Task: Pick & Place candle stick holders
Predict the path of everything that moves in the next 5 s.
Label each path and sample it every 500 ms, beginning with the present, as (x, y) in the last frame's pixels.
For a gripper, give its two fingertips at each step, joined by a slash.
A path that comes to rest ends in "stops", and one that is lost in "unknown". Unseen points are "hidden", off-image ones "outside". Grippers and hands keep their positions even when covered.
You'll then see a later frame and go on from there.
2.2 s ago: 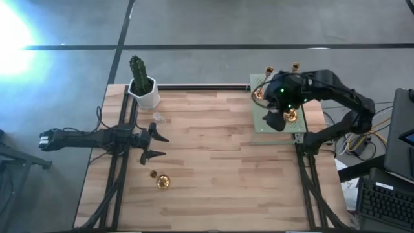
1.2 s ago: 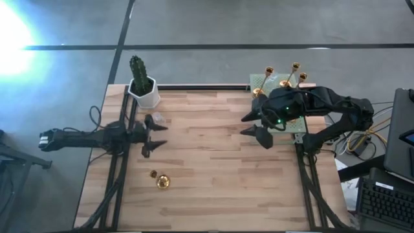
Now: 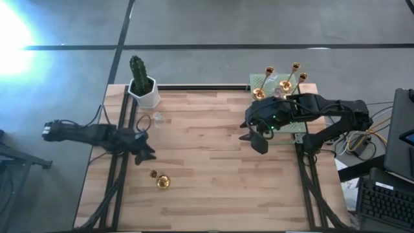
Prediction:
gold candlestick holder: (160, 180) (160, 180) (160, 180) (162, 178) (162, 177) (167, 170) (174, 157) (191, 149) (206, 148) (216, 149) (221, 149)
robot's left gripper: (154, 153)/(155, 158) (150, 168)/(149, 175) (153, 173)/(151, 182) (162, 171)/(160, 180) (164, 171)/(162, 181) (165, 171)/(164, 175) (173, 157)/(173, 158) (191, 142)/(191, 143) (207, 143)/(207, 145) (218, 144)/(217, 145) (225, 145)/(224, 146)
robot's right gripper: (240, 139)/(240, 128) (239, 138)/(240, 128) (236, 134)/(238, 124) (232, 132)/(234, 122) (233, 131)/(234, 121) (234, 133)/(235, 123) (235, 144)/(236, 134) (221, 154)/(220, 143) (216, 153)/(216, 141) (215, 152)/(215, 141) (216, 152)/(215, 145)

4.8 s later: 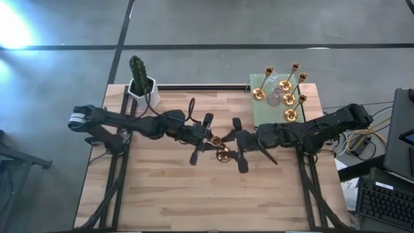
gold candlestick holder: (221, 150) (222, 148) (233, 134) (252, 119) (259, 109) (262, 105) (264, 102) stops
robot's left gripper: (223, 144)/(222, 146) (223, 144)/(222, 146) (212, 138)/(208, 149) (181, 127)/(179, 139) (177, 122)/(178, 132) stops
robot's right gripper: (216, 152)/(215, 143) (215, 146)/(215, 146) (224, 131)/(224, 131) (250, 113)/(250, 113) (260, 102)/(260, 102) (263, 96)/(264, 96) (266, 96)/(267, 96) (266, 95)/(266, 94) (265, 95)/(265, 95) (262, 94)/(266, 94) (263, 94)/(269, 93)

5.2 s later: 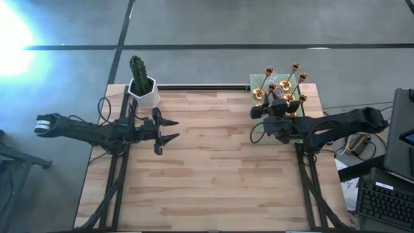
robot's left gripper: (177, 122)/(179, 133) (177, 122)/(179, 133) (177, 122)/(178, 133) (177, 122)/(179, 133) (177, 122)/(178, 132) (179, 116)/(183, 125) (161, 115)/(167, 122) (152, 115)/(158, 122) (155, 116)/(160, 123) (157, 114)/(161, 121) (159, 111)/(163, 119)
robot's right gripper: (265, 93)/(271, 92) (262, 95)/(270, 93) (262, 98)/(272, 96) (257, 127)/(261, 121) (266, 163)/(265, 155) (267, 166)/(266, 158) stops

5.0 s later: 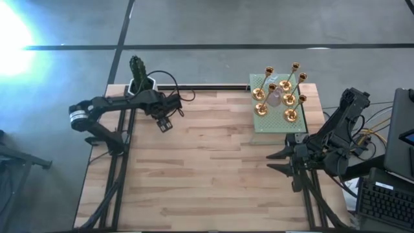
clear glass candle holder: hidden hidden (164, 120) (164, 119) (166, 116) (170, 112) (176, 110) (182, 110) (188, 110) (189, 107) (190, 107)
robot's left gripper: (159, 111)/(163, 119) (155, 107)/(161, 113) (163, 119)/(170, 123) (158, 115)/(165, 119) (164, 112)/(171, 116) (169, 107)/(175, 111) (182, 108)/(183, 108) (186, 111)/(187, 112) (186, 106)/(193, 114) (189, 100)/(197, 108) (194, 101)/(197, 105)

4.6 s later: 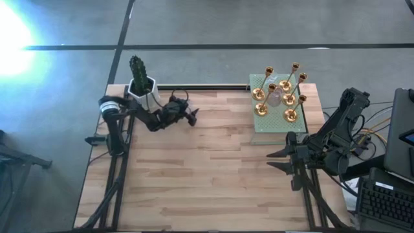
clear glass candle holder: (189, 107) (190, 107) (197, 118) (214, 126) (227, 124) (231, 137) (228, 143) (224, 147) (221, 150) hidden hidden
robot's left gripper: (191, 100)/(199, 108) (194, 102)/(197, 105) (206, 118)/(206, 122) (222, 127)/(220, 132) (234, 123)/(232, 129) (237, 137)/(234, 142) (225, 155)/(220, 158) stops
robot's right gripper: (267, 163)/(267, 157) (267, 162)/(267, 157) (267, 158)/(267, 154) (261, 160)/(261, 154) (262, 159)/(262, 153) (260, 156)/(260, 151) (240, 160)/(239, 154) (228, 160)/(226, 152) (223, 159)/(221, 152) (222, 160)/(220, 155) (223, 157)/(223, 157)

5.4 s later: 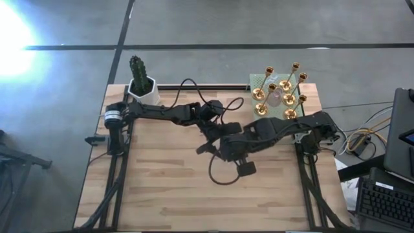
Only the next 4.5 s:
clear glass candle holder: hidden hidden (256, 140) (265, 130) (269, 125) (271, 123) (273, 120) stops
robot's left gripper: (231, 149)/(223, 157) (229, 135)/(224, 144) (220, 117)/(218, 128) (197, 102)/(201, 113) stops
robot's right gripper: (229, 154)/(229, 154) (245, 140)/(245, 140) (261, 136)/(261, 136) (273, 125)/(273, 125) (276, 118)/(276, 118) (281, 115)/(281, 115) (281, 115)/(281, 115) (283, 113)/(283, 113) (282, 116)/(282, 116) (280, 116)/(280, 116)

